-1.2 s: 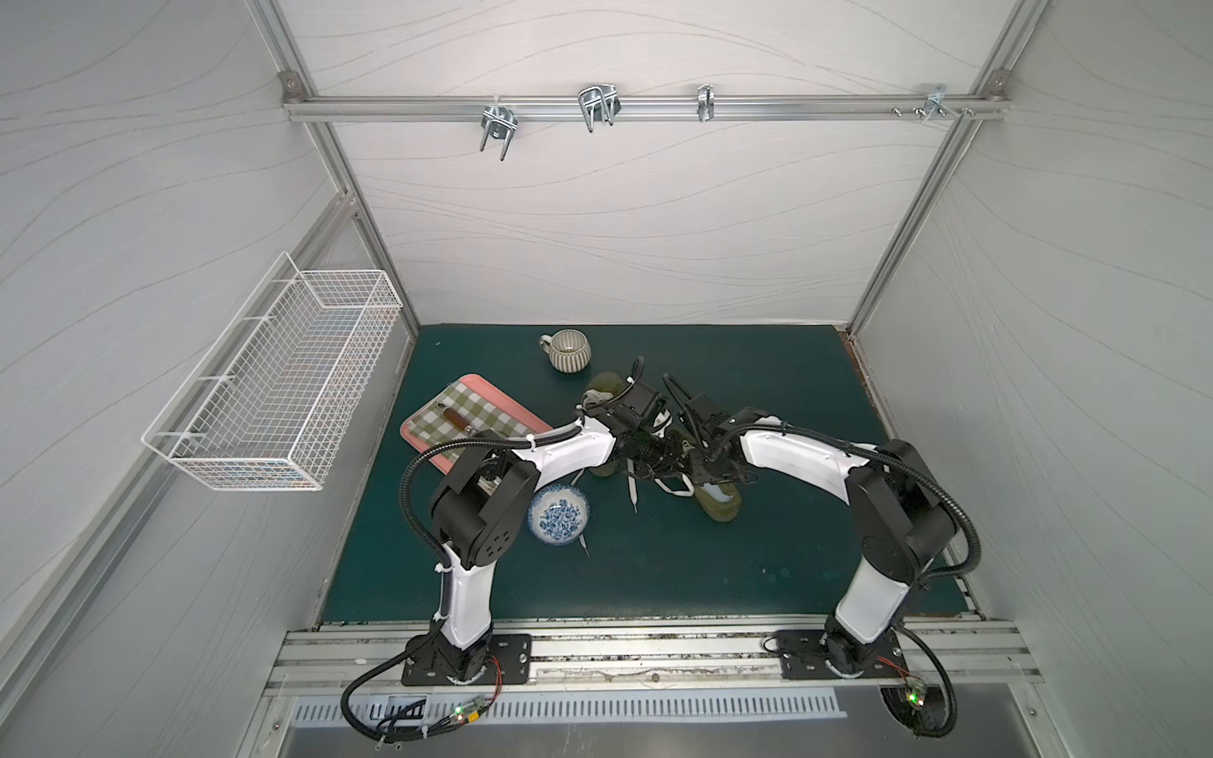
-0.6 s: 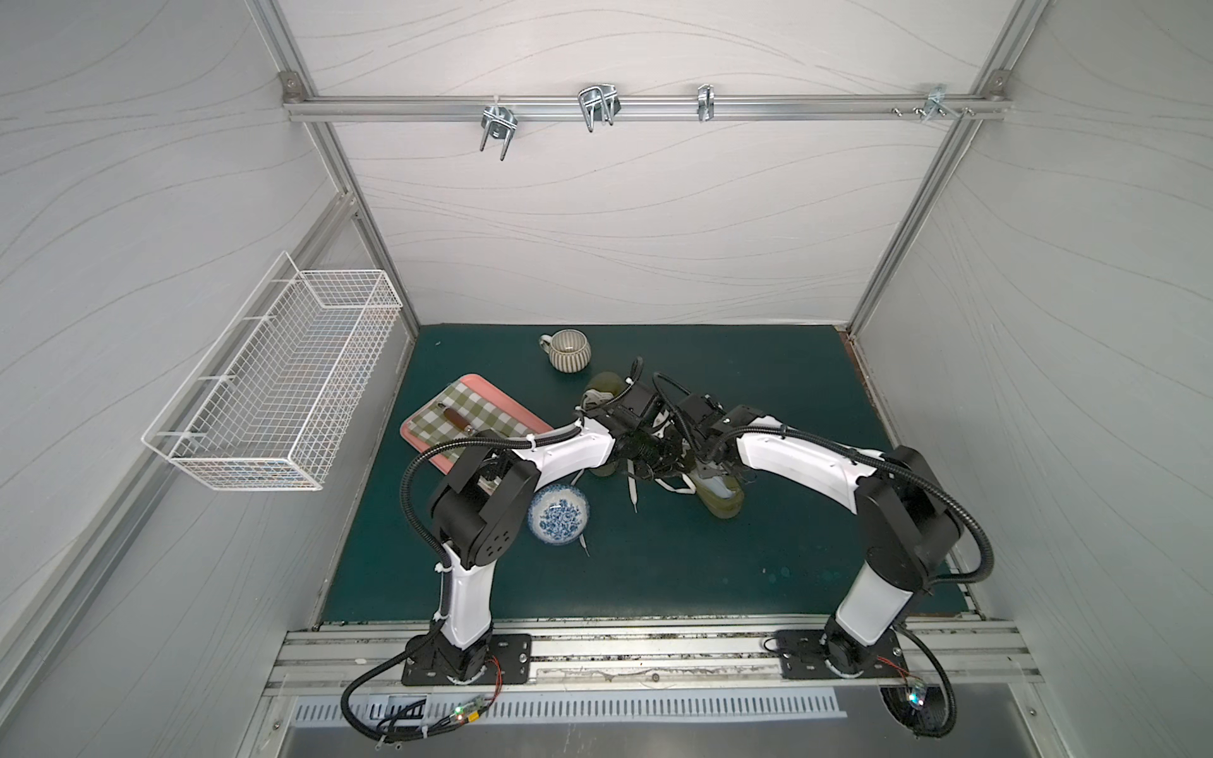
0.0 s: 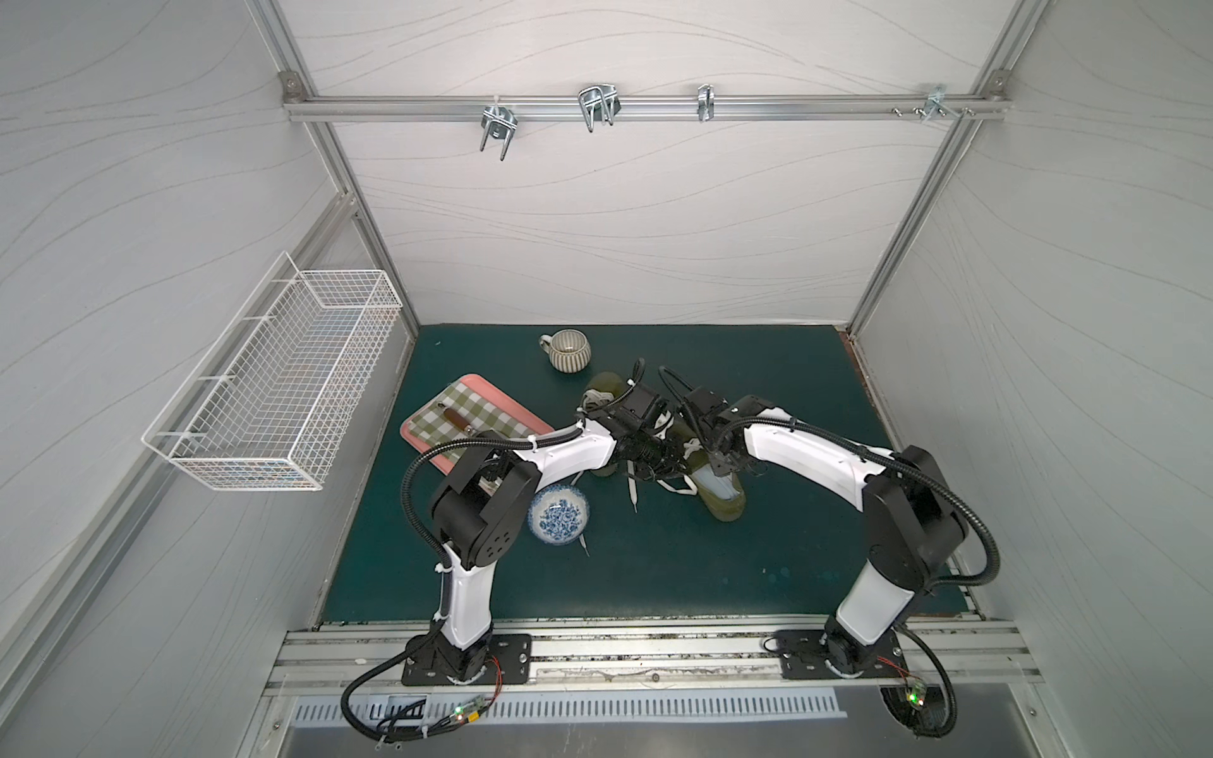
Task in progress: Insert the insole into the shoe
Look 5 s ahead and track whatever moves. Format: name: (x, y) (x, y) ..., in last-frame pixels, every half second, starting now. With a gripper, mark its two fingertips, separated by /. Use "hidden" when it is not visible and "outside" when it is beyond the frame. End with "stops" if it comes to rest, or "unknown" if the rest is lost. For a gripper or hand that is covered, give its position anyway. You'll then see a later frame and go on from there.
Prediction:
olive green shoe with white laces: (705, 474) (705, 476) (707, 459) (682, 443) (671, 436) stops
light blue-grey insole: (713, 483) (713, 485) (711, 466) (684, 455) (671, 449) stops
left gripper: (677, 472)/(686, 459) (679, 474)/(688, 460) (679, 451)/(690, 438) (655, 436)/(668, 425) (636, 426)/(651, 417) (594, 435)/(606, 426) (584, 445)/(597, 436) (584, 447)/(597, 438) (584, 447)/(597, 438) (552, 430)/(567, 419) (552, 426)/(567, 417)
right gripper: (707, 466)/(718, 474) (730, 460)/(741, 470) (724, 464)/(734, 474) (721, 466)/(731, 475) (706, 462)/(716, 473) (665, 460)/(676, 469) (651, 464)/(663, 471) (650, 462)/(661, 470) (654, 460)/(665, 468) (713, 426)/(726, 436) (706, 444)/(719, 453)

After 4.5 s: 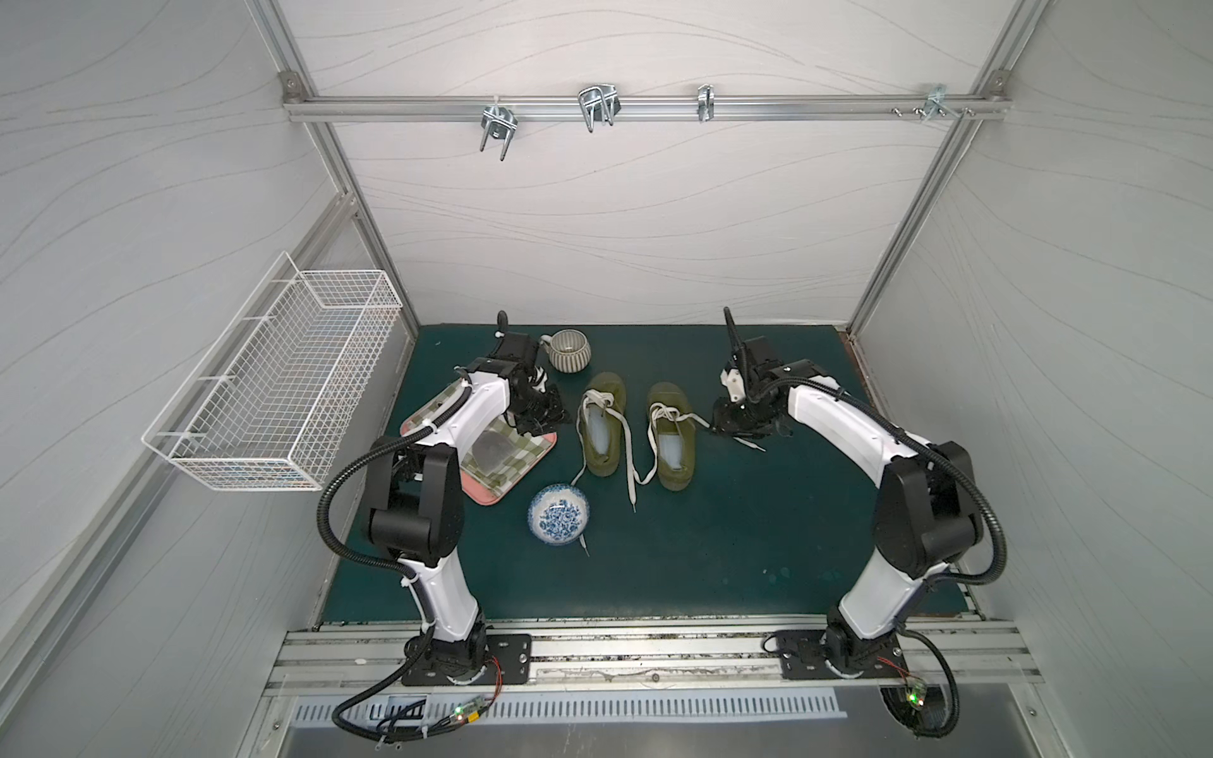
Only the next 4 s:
light blue-grey insole: (671, 449) (671, 449) (665, 448) (651, 441) stops
left gripper: (552, 430)/(567, 419) (552, 426)/(567, 417) (563, 429)/(578, 420) (571, 430)/(585, 421) (572, 430)/(586, 421) (571, 429)/(585, 420) (569, 428)/(584, 419) (541, 411)/(546, 394) (523, 433)/(517, 410)
right gripper: (713, 426)/(726, 436) (706, 444)/(719, 453) (695, 445)/(706, 455) (683, 434)/(693, 442) (685, 424)/(696, 434) (692, 427)/(704, 436) (699, 432)/(713, 442) (751, 432)/(755, 448) (782, 432)/(782, 451)

